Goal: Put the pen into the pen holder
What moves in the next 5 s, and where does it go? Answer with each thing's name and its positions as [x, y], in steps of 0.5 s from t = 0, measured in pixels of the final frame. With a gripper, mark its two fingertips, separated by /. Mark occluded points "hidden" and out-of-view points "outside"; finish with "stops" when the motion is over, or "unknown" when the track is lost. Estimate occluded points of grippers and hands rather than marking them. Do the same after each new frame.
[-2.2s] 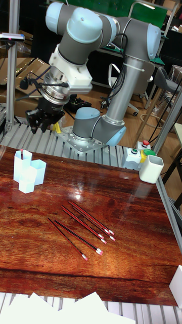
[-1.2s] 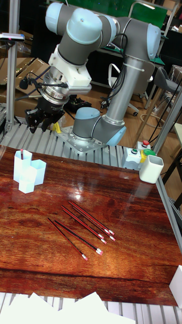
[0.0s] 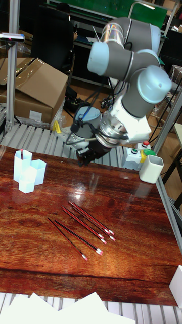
black two-finger gripper: [80, 166]/[86, 165] [80, 171]/[87, 169] [87, 179]/[93, 176] [96, 187]/[101, 184] [105, 196]/[108, 192] [105, 194]/[108, 190] [102, 204]/[105, 200] [99, 218]/[102, 214] [99, 222]/[102, 218] [100, 223]/[103, 219] [101, 225]/[104, 221]

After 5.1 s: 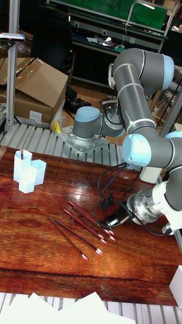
red pencil with pink eraser: [93, 218] [94, 217] [95, 216] [95, 216] [95, 216] [95, 216] [95, 216] [95, 216] [95, 216] [95, 216] [96, 209]
black two-finger gripper: [101, 225]/[104, 221] [103, 225]/[106, 221] [103, 224]/[106, 221] [103, 224]/[105, 221] [102, 224]/[105, 220] [101, 223]/[104, 220] [101, 223]/[104, 220] [101, 223]/[103, 220] [101, 223]/[103, 221] [102, 223]/[103, 221] [102, 216]/[104, 214]

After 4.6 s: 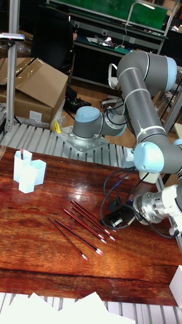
red pencil with pink eraser: [95, 216] [96, 208] [97, 199] [97, 193] [92, 189] [88, 185] [78, 167] [66, 144] [63, 136] [51, 133] [43, 130]
black two-finger gripper: [102, 223]/[103, 221] [103, 214]/[104, 212] [103, 205]/[105, 203] [103, 198]/[104, 197] [97, 194]/[99, 192] [92, 189]/[93, 187] [82, 170]/[84, 168] [71, 146]/[73, 145] [67, 138]/[69, 137] [55, 134]/[57, 133] [47, 130]/[50, 129]

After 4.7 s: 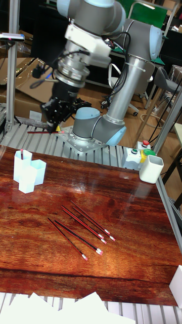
red pencil with pink eraser: [46, 132] [41, 128] [37, 123] [36, 121] [37, 119] [38, 116] [39, 109] [36, 104] [21, 95] [11, 88] [7, 84]
black two-finger gripper: [50, 132]/[52, 132] [45, 128]/[48, 127] [41, 124]/[44, 123] [40, 121]/[42, 121] [41, 120]/[43, 120] [41, 116]/[44, 116] [42, 108]/[45, 107] [40, 101]/[43, 100] [24, 93]/[28, 93] [14, 87]/[18, 87] [10, 83]/[13, 83]

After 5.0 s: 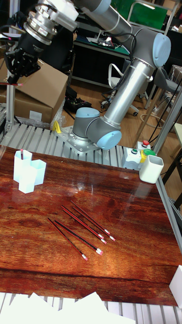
red pencil with pink eraser: [7, 84] [7, 79] [6, 74] [7, 75] [8, 75] [15, 83] [24, 91] [33, 97] [39, 105] [40, 114] [40, 121]
black two-finger gripper: [10, 83]/[13, 83] [9, 79]/[12, 79] [9, 75]/[11, 75] [9, 75]/[12, 76] [10, 76]/[13, 76] [17, 82]/[20, 82] [26, 88]/[29, 87] [35, 93]/[38, 92] [40, 101]/[43, 99] [42, 109]/[45, 108] [41, 116]/[45, 114]

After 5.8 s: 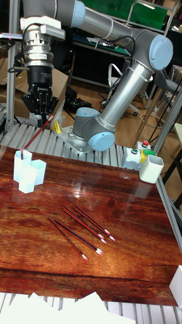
red pencil with pink eraser: [39, 132] [40, 134] [39, 135] [38, 137] [38, 138] [37, 139] [36, 140] [35, 141] [34, 142] [32, 143] [31, 144]
black two-finger gripper: [40, 127]/[44, 126] [41, 129]/[45, 127] [40, 130]/[44, 129] [39, 131]/[43, 130] [38, 133]/[42, 131] [37, 134]/[41, 132] [36, 134]/[40, 133] [36, 135]/[39, 134] [34, 136]/[38, 135] [32, 138]/[36, 136] [31, 138]/[34, 137]

